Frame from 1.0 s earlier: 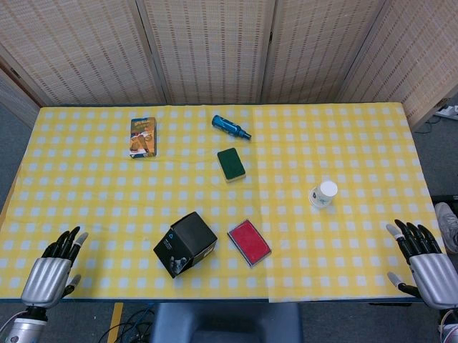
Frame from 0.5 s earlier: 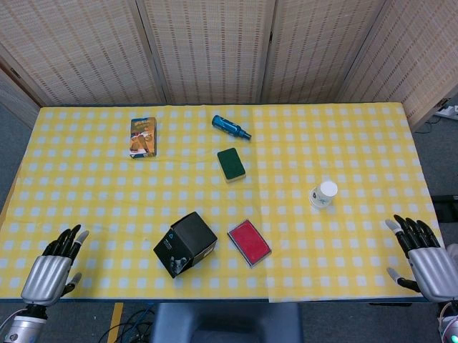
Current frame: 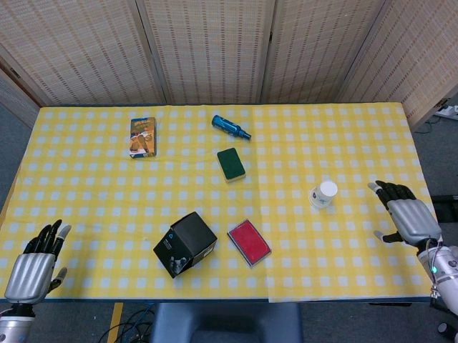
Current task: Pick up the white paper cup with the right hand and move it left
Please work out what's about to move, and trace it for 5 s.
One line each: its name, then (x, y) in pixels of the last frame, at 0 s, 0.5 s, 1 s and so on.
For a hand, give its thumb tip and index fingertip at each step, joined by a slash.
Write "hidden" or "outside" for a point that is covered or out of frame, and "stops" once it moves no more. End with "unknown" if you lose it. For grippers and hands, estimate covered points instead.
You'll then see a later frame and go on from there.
white paper cup: (323, 194) (323, 194) (323, 194) (323, 194) (323, 194) (323, 193) (322, 189) (316, 183) (297, 188) (287, 196) (287, 196)
right robot hand: (375, 232)/(369, 184) (347, 202)/(341, 159) (341, 205)/(335, 164) (335, 206)/(328, 171) (330, 203)/(324, 176) (329, 200)/(325, 178) (329, 196)/(324, 175) (324, 191)/(318, 169) (305, 196)/(298, 175) (291, 203)/(285, 178) (293, 204)/(284, 161)

